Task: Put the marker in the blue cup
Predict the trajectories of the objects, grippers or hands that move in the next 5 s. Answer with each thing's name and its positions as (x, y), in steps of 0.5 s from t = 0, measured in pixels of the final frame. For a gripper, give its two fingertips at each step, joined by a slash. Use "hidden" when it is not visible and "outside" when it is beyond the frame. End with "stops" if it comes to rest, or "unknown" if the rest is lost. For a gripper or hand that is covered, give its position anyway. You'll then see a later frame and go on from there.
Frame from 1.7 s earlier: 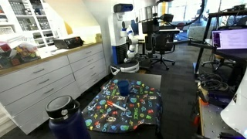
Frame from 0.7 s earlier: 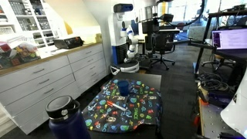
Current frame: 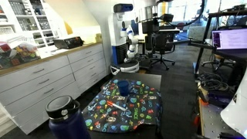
gripper: (153, 54)/(150, 58) (152, 54)/(149, 58) (147, 55)/(143, 60) (140, 59)/(135, 65) (133, 65)/(126, 72) (127, 71)/(117, 79) (125, 74)/(114, 83) (126, 73)/(115, 82) (127, 74)/(116, 82) (119, 79)/(107, 87) (115, 83)/(104, 92)

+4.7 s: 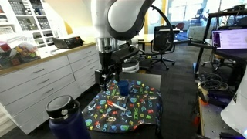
gray marker with red cap: (117, 106) (117, 106) (117, 106) (117, 106) (117, 106) (117, 106) (117, 106) (117, 106) (114, 103) (111, 98) (107, 93)
gripper: (116, 81)/(105, 90) (115, 85)/(103, 94) (114, 90)/(104, 99) (113, 93)/(103, 102) (114, 95)/(105, 104) (115, 98)/(106, 107) (116, 100)/(107, 109) (113, 102)/(109, 107) (111, 103)/(109, 105) (108, 98)/(105, 100) (102, 91)/(100, 93)

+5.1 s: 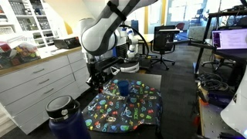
gray marker with red cap: (107, 92) (102, 84) (98, 75) (95, 68) (95, 65) (97, 63) (101, 60) (105, 57) (110, 56) (113, 57) (115, 61)
gripper: (102, 90)/(99, 92) (97, 81)/(95, 82) (92, 70)/(89, 72) (90, 64)/(87, 65) (90, 60)/(87, 61) (90, 58)/(88, 59) (95, 55)/(93, 56) (99, 51)/(97, 52) (105, 50)/(103, 51) (108, 53)/(107, 53) (110, 55)/(109, 56)

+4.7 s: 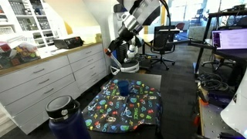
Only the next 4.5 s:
gray marker with red cap: (113, 58) (115, 62) (116, 68) (117, 74) (119, 76) (121, 81) (122, 85) stops
gripper: (109, 53)/(108, 54) (111, 56)/(110, 57) (112, 63)/(111, 64) (113, 70)/(112, 71) (115, 73)/(115, 74) (118, 73)/(118, 75) (119, 74)/(117, 77) stops

